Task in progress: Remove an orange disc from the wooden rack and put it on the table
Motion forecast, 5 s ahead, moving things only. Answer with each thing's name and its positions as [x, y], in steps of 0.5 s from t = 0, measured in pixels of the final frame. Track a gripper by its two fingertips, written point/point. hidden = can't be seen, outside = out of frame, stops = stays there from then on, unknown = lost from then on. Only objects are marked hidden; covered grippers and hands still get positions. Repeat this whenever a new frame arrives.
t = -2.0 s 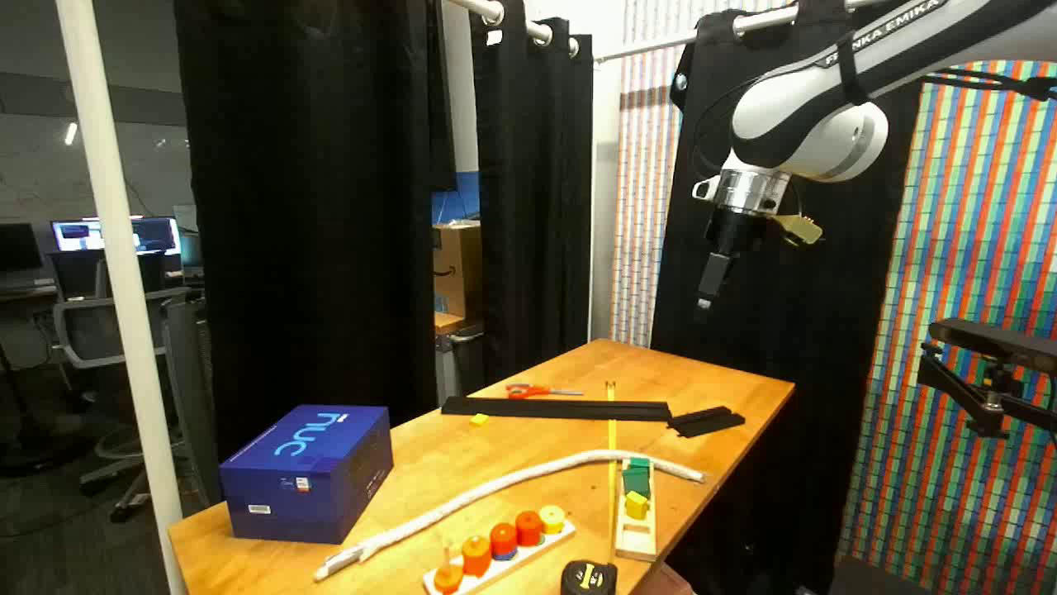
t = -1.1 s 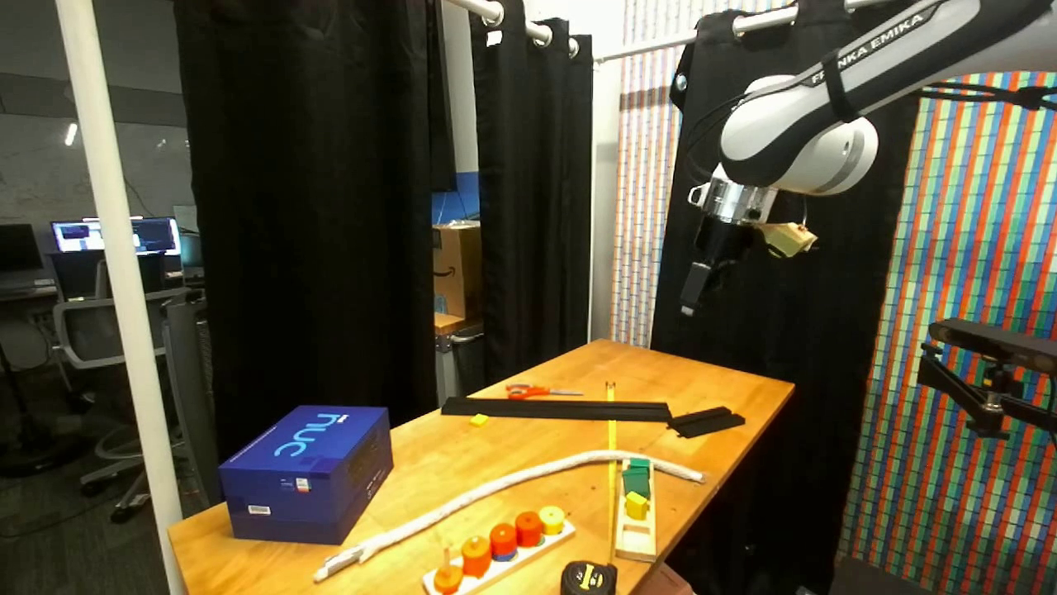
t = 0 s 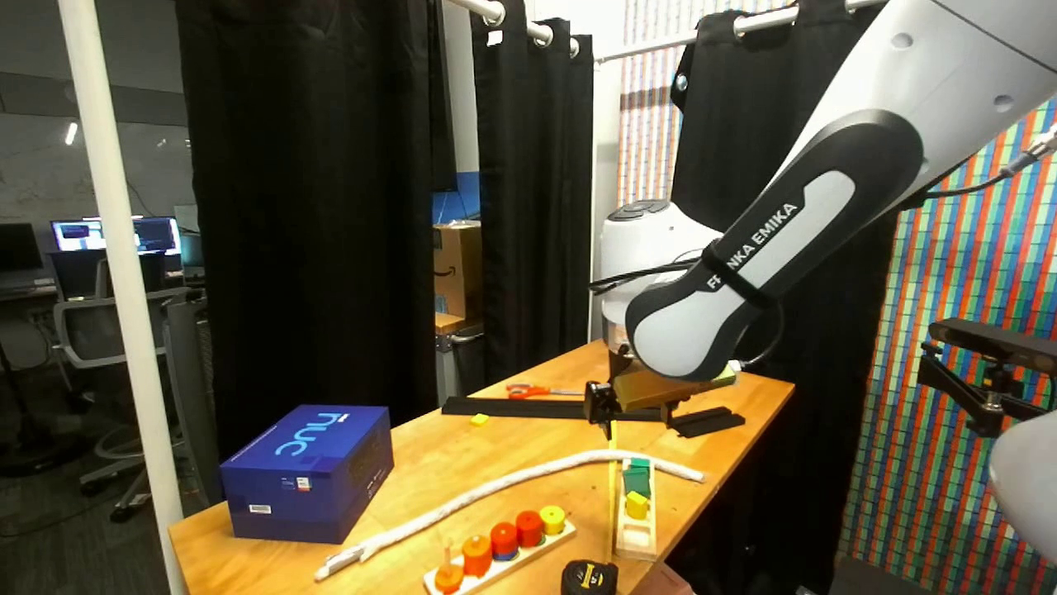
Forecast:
orange disc: [528, 521] [528, 521] [528, 521] [528, 521] [528, 521] [528, 521] [525, 518] [516, 513] [514, 510] [511, 506] [507, 501]
gripper: [663, 420]/[610, 435] [625, 456]/[564, 459] [586, 482]/[529, 462] [567, 493]/[521, 460] [562, 522]/[523, 483] [542, 547]/[507, 508] [530, 539]/[498, 502] [525, 526]/[493, 491] [526, 521]/[492, 487] [525, 514]/[491, 481] [524, 509]/[490, 476]

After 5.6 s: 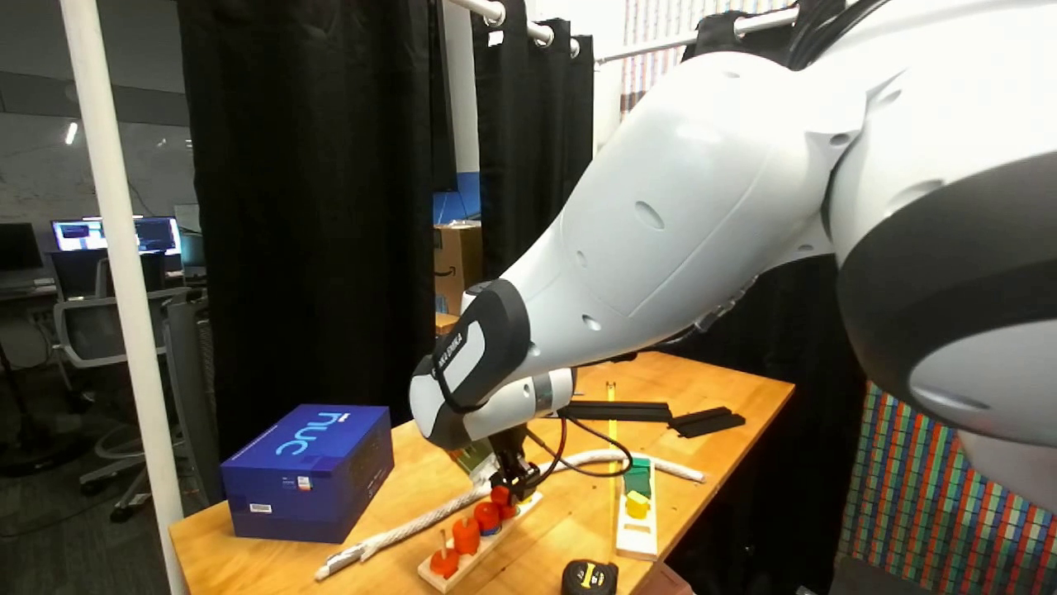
orange disc: [502, 494] [500, 493] [522, 486] [545, 479] [567, 476] [580, 486] [581, 499] stops
gripper: [516, 502]/[499, 487] [514, 499]/[498, 484] [511, 483]/[495, 469] [548, 471]/[531, 457] [582, 483]/[564, 470] [594, 491]/[575, 479] [597, 505]/[575, 491] [605, 506]/[562, 480] [597, 464]/[542, 455] [629, 398]/[564, 409] [716, 322]/[662, 345]

